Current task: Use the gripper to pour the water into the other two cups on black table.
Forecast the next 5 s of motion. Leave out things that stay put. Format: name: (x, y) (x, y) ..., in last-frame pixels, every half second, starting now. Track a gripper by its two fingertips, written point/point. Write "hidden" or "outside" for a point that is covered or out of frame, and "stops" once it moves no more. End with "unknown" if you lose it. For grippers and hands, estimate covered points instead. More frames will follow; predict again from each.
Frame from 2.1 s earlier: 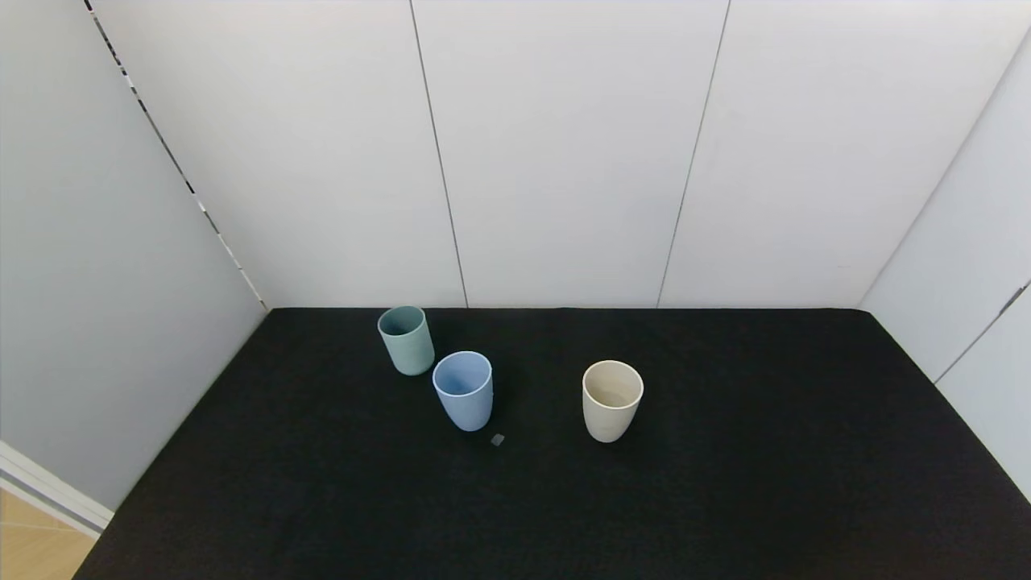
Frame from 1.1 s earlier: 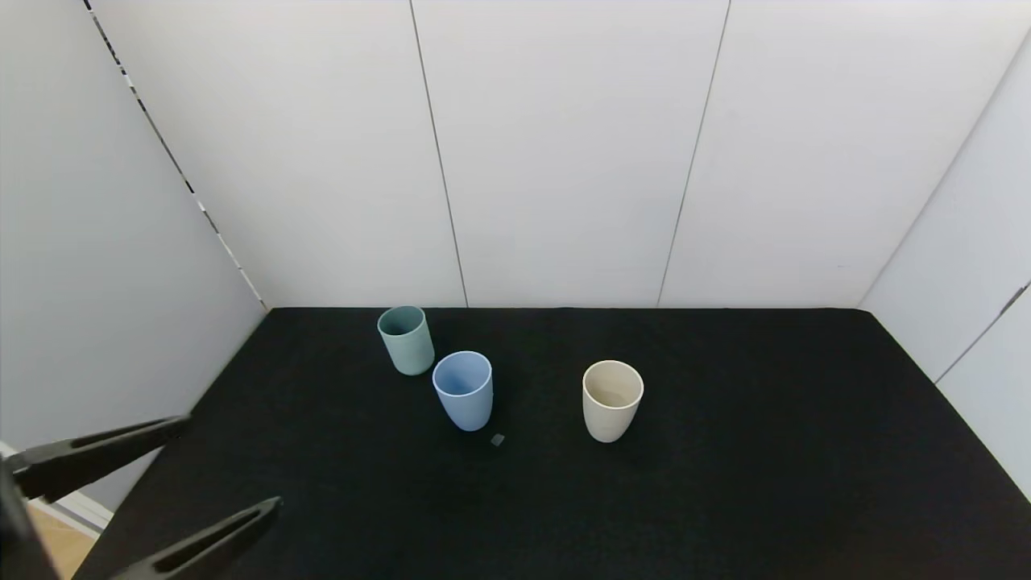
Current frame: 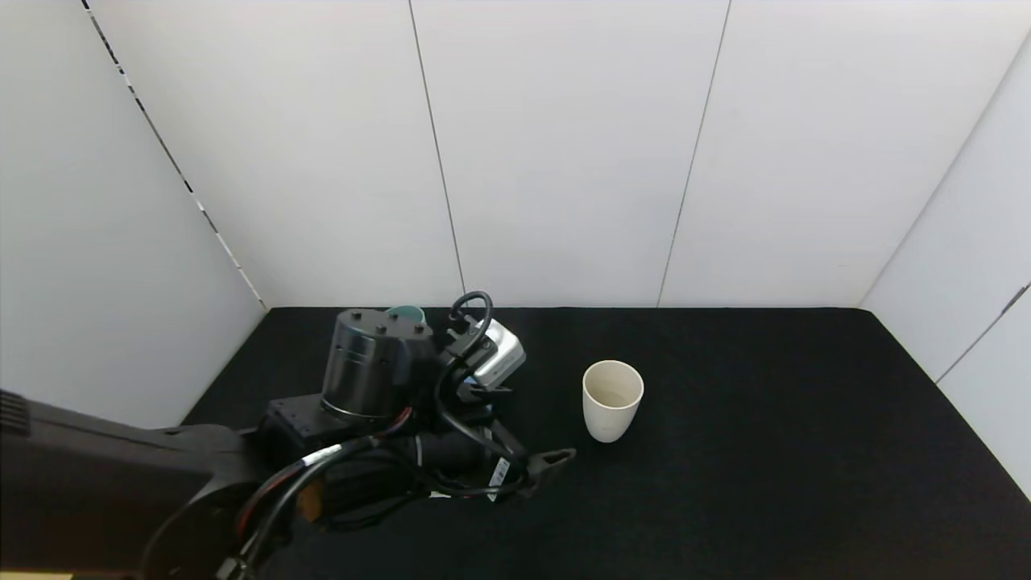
cream cup: (611, 401) (611, 401) (611, 401) (611, 401) (611, 401) (611, 401) (610, 400) (606, 393) (600, 381) (565, 345) (503, 298)
robot's left gripper: (504, 398)/(564, 453) (538, 399)/(594, 446) (555, 392)/(608, 434) (570, 382)/(622, 422) (577, 381)/(629, 419) (583, 375)/(634, 412) (587, 376)/(635, 411) (592, 379)/(628, 406) (587, 371)/(625, 397) (545, 333)/(585, 356) (491, 271)/(534, 291)

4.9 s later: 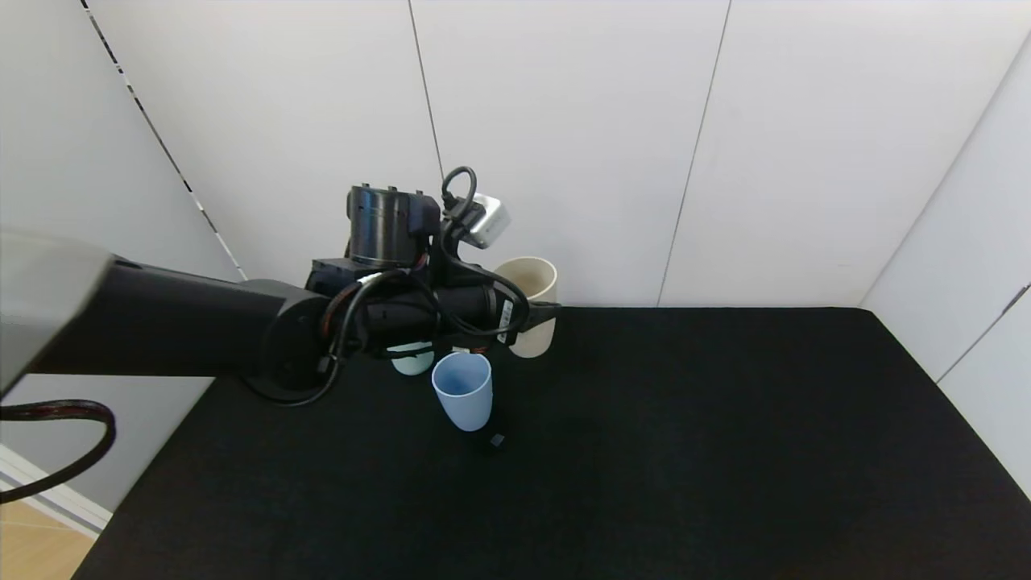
cream cup: (525, 306) (442, 275) (360, 245) (308, 233) (318, 260) (328, 286) (334, 295) (339, 296) (343, 295) stops
robot's left gripper: (507, 287)/(549, 308) (424, 236)/(469, 252) (317, 209)/(365, 224) (280, 213)/(327, 231) (293, 247)/(333, 271) (313, 266)/(348, 295) (324, 274)/(354, 309) (329, 278)/(354, 316) (336, 279)/(358, 319) stops

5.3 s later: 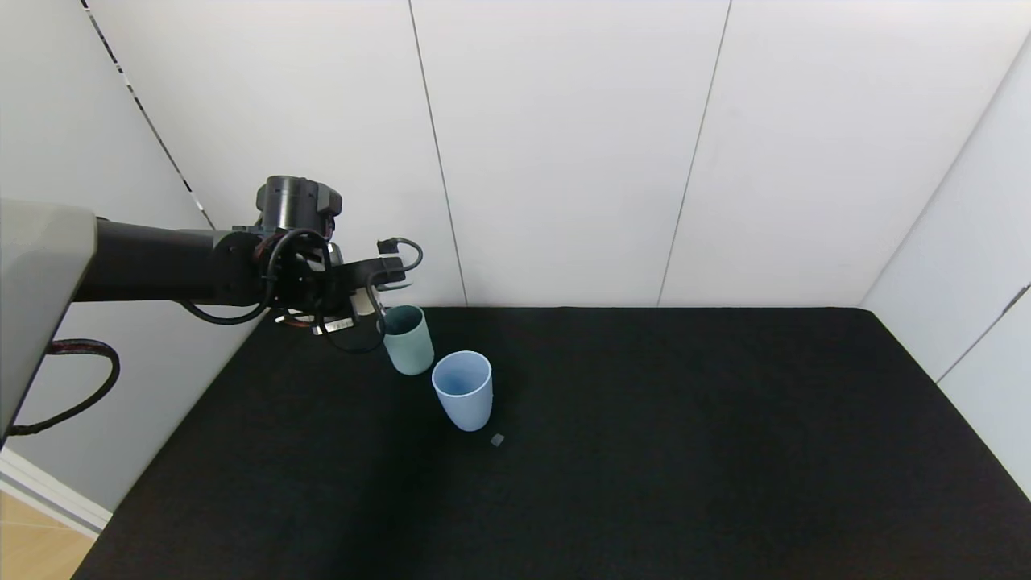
cream cup: (350, 292) (349, 291) (348, 290) (347, 295) (346, 300) (362, 326) (380, 341) (395, 350) (403, 351) (408, 347) (405, 341)
robot's left gripper: (336, 271)/(348, 316) (336, 271)/(348, 316) (334, 270)/(347, 315) (331, 268)/(355, 310) (335, 278)/(368, 314) (342, 303)/(375, 343) (367, 321)/(396, 366) (384, 329)/(405, 377) (400, 323)/(414, 373) (405, 323)/(413, 374) (408, 314)/(411, 365)

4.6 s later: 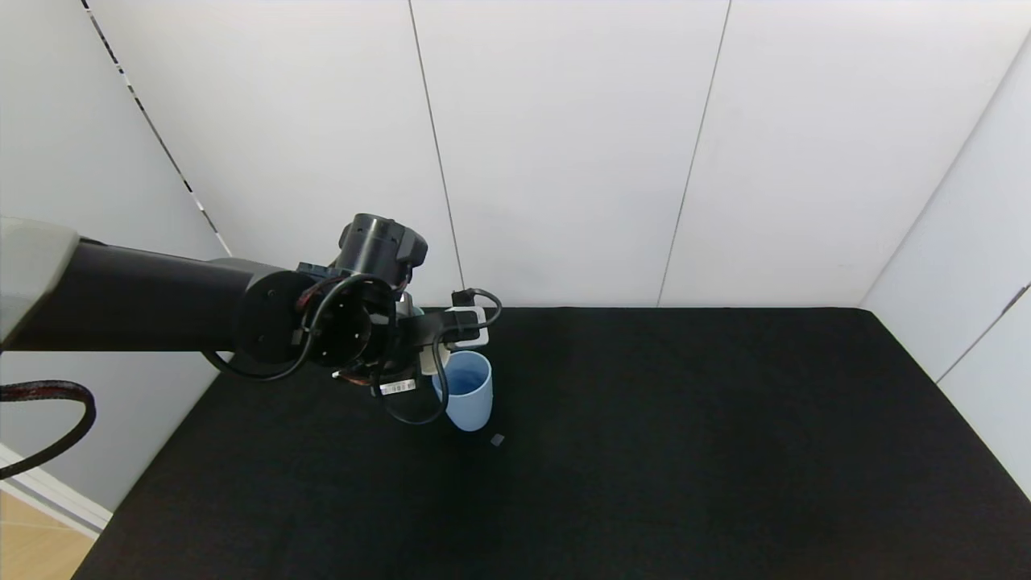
cream cup: (409, 346) (404, 339) (403, 335) (406, 334) (409, 333) (413, 332) (413, 327) (392, 327) (356, 344) (320, 362) (315, 385)
robot's left gripper: (406, 323)/(413, 374) (405, 311)/(406, 362) (405, 308)/(404, 360) (410, 304)/(406, 356) (409, 302)/(404, 355) (411, 302)/(420, 354) (405, 293)/(436, 339) (366, 292)/(419, 315) (324, 310)/(378, 320) (270, 355)/(325, 356) (292, 376)/(342, 377)

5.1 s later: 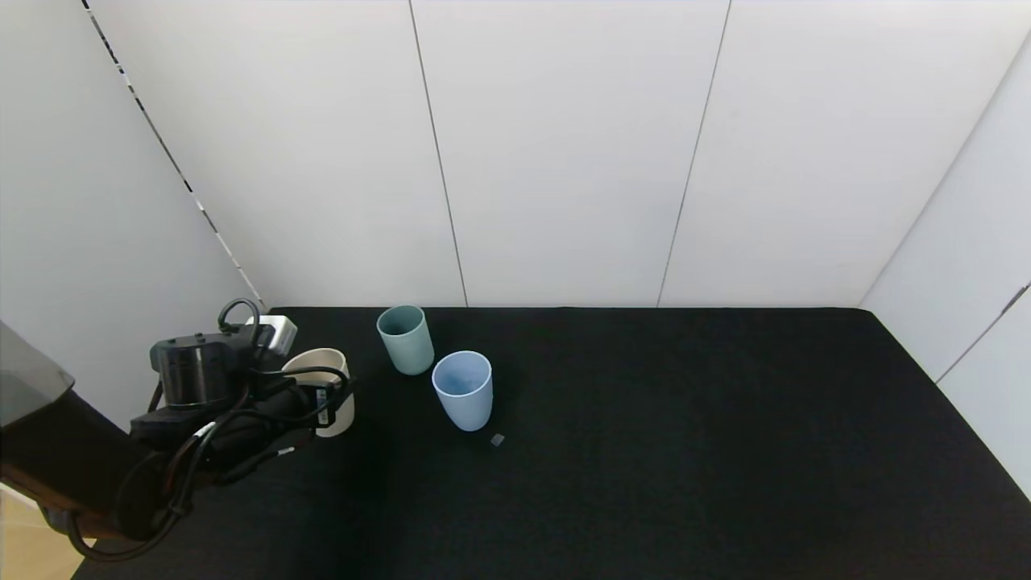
robot's left gripper: (297, 383)/(346, 384) (305, 396)/(353, 397) (305, 398)/(353, 400) (298, 396)/(359, 397) (283, 379)/(352, 382) (253, 353)/(331, 356) (191, 344)/(285, 347) (76, 380)/(195, 383) outside/(112, 475) outside outside

